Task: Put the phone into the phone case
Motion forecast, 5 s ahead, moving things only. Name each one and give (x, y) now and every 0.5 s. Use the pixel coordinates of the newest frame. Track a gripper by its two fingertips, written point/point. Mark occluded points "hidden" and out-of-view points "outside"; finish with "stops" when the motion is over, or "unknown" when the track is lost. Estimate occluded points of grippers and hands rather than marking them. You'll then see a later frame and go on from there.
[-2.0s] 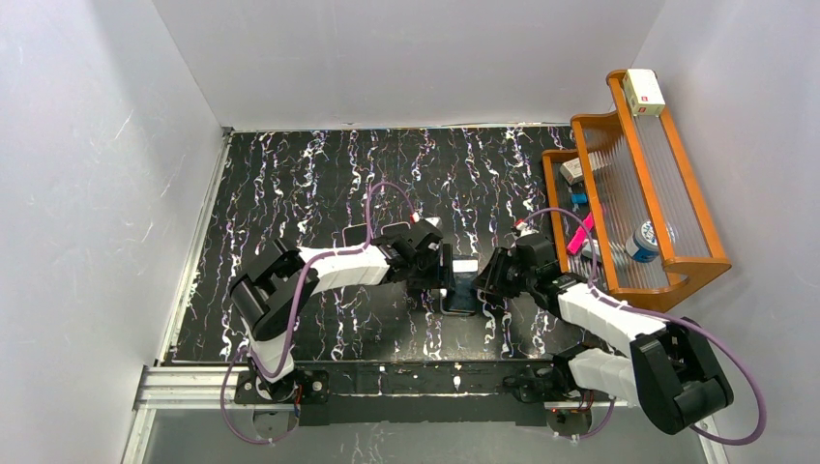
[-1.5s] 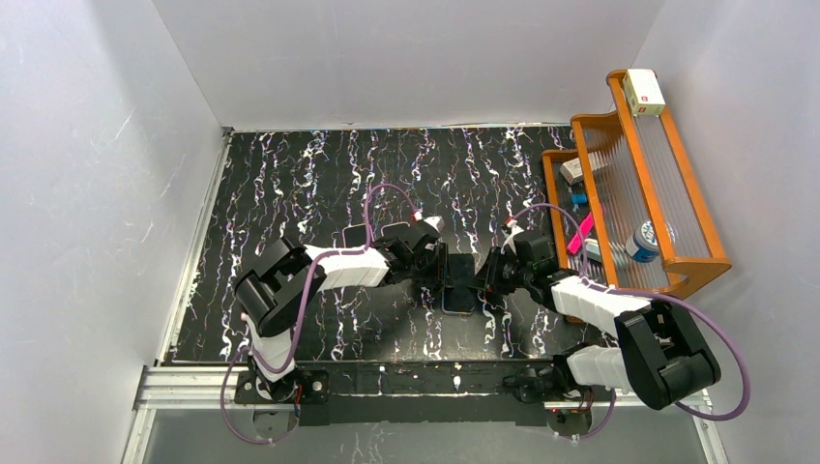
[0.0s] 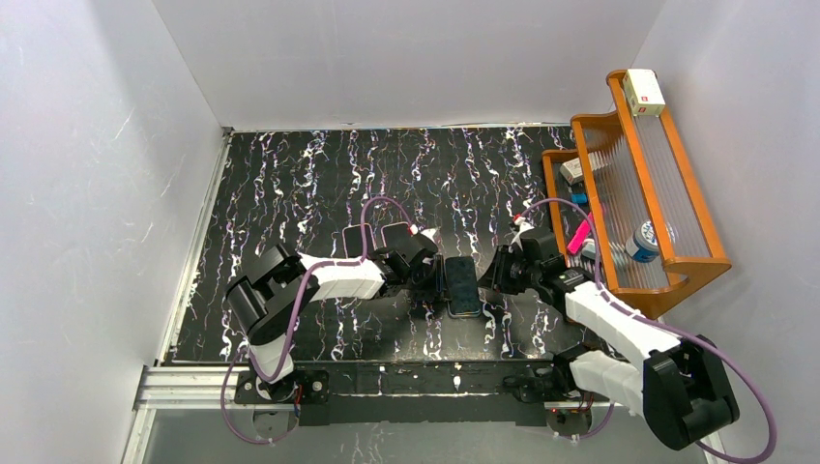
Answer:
robot's right gripper: (478, 283)/(483, 284) (473, 294)/(473, 294) (473, 289)/(478, 290) (476, 283)/(486, 284) (473, 289)/(475, 289) (475, 290)/(476, 291) (471, 292)/(483, 296) (467, 284)/(486, 289) (461, 286)/(480, 292) (462, 280)/(475, 288) (458, 275)/(469, 282)

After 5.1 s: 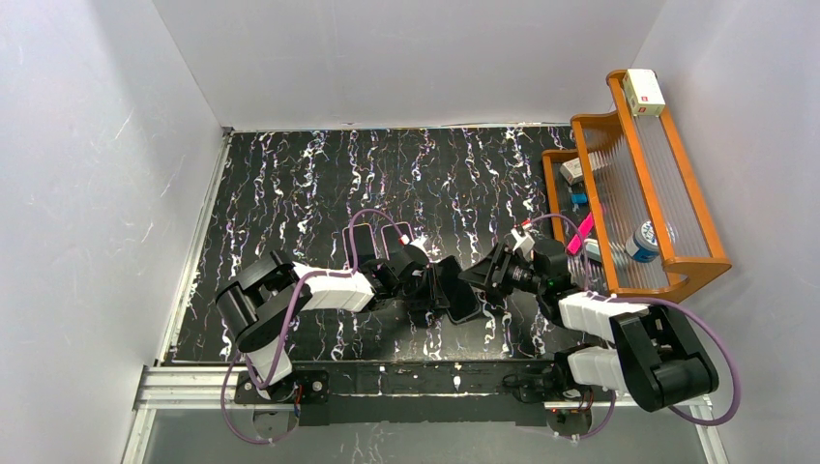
black phone in clear case: (456, 290) (454, 290) (453, 290) (453, 289) (452, 283) (452, 259) (452, 254) (452, 263) (450, 277) (450, 282) (449, 286)
robot's left gripper: (444, 304)/(448, 304) (443, 306)/(447, 305) (442, 308)/(446, 308) (442, 307)/(447, 307) (425, 298)/(442, 296) (421, 257)/(442, 249) (443, 248)/(447, 246) (446, 254)/(447, 254) (443, 270)/(444, 270) (443, 275)/(443, 276) (442, 276)/(444, 277)
robot's right gripper: (458, 275)/(469, 282) (457, 275)/(465, 280) (452, 289)/(459, 294) (455, 299)/(460, 302) (459, 297)/(460, 298) (459, 271)/(459, 271) (458, 273)/(458, 272) (458, 273)/(457, 270) (456, 267)/(456, 265) stops

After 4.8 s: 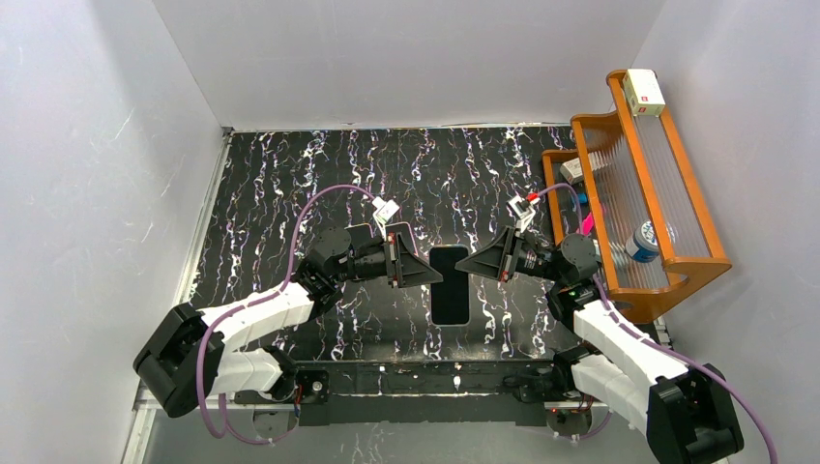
black phone in clear case: (450, 285) (448, 290) (448, 291) (447, 286) (444, 275) (442, 267) (443, 265) (439, 259) (438, 249) (441, 240) (446, 242)
robot's left gripper: (443, 277)/(443, 277) (436, 263)/(439, 262) (437, 258)/(438, 258) (424, 257)/(436, 258) (423, 268)/(435, 268) (434, 266)/(435, 265) (433, 263)/(435, 263) (408, 263)/(427, 261) (357, 255)/(392, 264) (341, 254)/(379, 266) (340, 253)/(378, 265)
robot's right gripper: (455, 264)/(455, 263) (454, 268)/(454, 268) (454, 270)/(454, 270) (453, 268)/(453, 268) (453, 250)/(453, 250) (451, 247)/(451, 248) (453, 261)/(453, 261) (450, 261)/(450, 261) (444, 242)/(444, 242) (451, 232)/(451, 232) (453, 232)/(460, 233)

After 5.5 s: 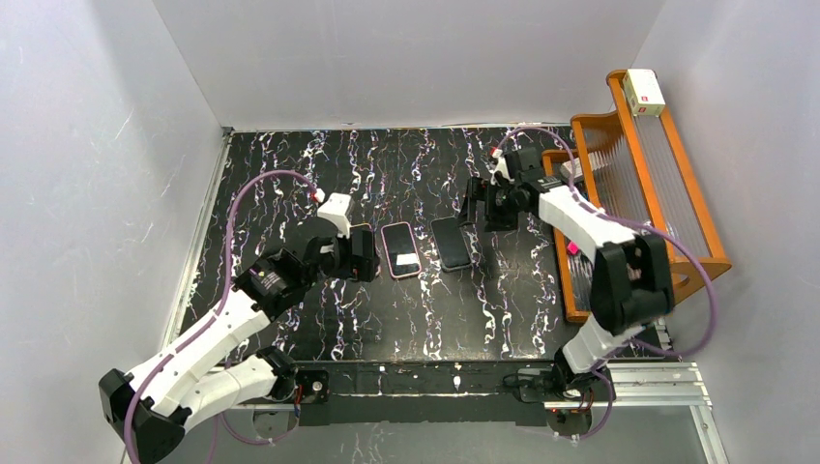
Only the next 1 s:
robot's left gripper: (340, 250)/(378, 258) (345, 231)/(384, 232) (343, 228)/(382, 230)
robot's right gripper: (456, 225)/(484, 229) (476, 225)/(504, 224) (479, 232)/(505, 233)

